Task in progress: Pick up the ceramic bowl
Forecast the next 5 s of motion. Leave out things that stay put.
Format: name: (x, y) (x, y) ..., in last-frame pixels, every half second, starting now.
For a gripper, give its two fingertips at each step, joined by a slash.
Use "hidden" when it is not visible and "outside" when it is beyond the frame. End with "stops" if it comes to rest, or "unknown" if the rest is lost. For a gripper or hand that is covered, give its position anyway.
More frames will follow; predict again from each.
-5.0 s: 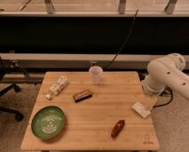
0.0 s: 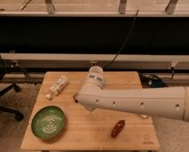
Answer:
robot's right gripper: (93, 117)/(79, 99) (89, 118)/(74, 100) (85, 118)/(70, 101) (81, 118)/(66, 101) (77, 118)/(63, 101) (76, 118)/(62, 101) (75, 118)/(61, 101) (74, 118)/(60, 102) (74, 117)/(60, 102) (71, 125)/(56, 110) (67, 131)/(51, 117)

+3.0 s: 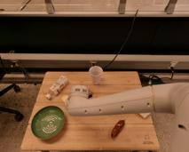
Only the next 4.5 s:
green ceramic bowl: (48, 123) (48, 123) (48, 123) (48, 123) (48, 123) (47, 122) (47, 119) (50, 117) (53, 116) (56, 114)
robot's right gripper: (75, 118)/(61, 101) (74, 118)/(60, 102) (74, 117)/(60, 102) (71, 125)/(56, 110) (67, 131)/(51, 117) (60, 131)/(51, 125) (57, 130)/(56, 129) (61, 128)/(60, 127) (64, 125)/(62, 125) (66, 122)/(65, 121)

